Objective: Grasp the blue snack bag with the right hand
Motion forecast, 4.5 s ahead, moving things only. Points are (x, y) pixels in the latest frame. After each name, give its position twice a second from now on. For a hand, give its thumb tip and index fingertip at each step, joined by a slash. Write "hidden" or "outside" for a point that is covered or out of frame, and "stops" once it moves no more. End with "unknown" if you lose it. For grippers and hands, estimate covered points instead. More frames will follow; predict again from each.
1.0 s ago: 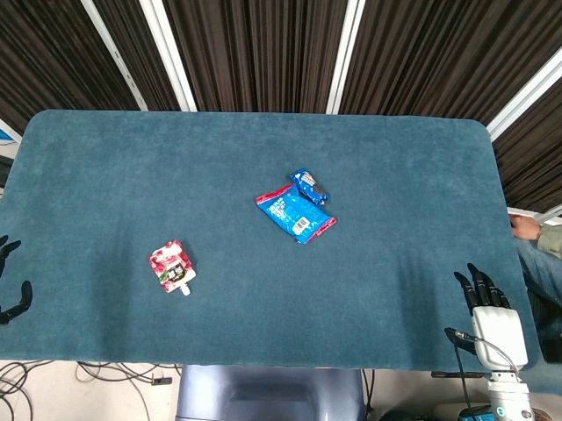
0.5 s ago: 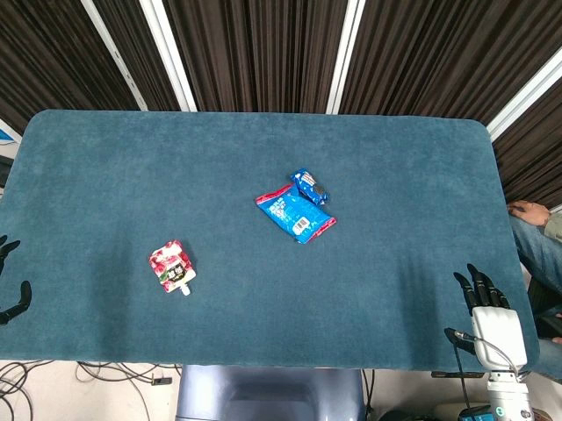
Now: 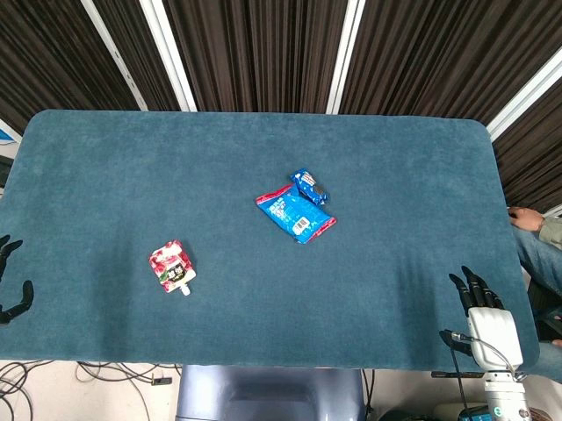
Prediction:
right robot hand: (441, 332)/(450, 275) (425, 326)/(431, 267) (376, 280)/(376, 223) (322, 258)/(321, 203) (300, 253)/(303, 199) (297, 248)/(299, 194) (293, 244)/(295, 196) (291, 237)/(292, 198) (291, 233)/(292, 200) (291, 230)/(292, 195)
seated person's hand: (513, 208)/(508, 211) (512, 219)/(508, 225) (515, 243)/(511, 249) (514, 236)/(510, 243) (511, 221)/(508, 226) (514, 206)/(508, 212) stops

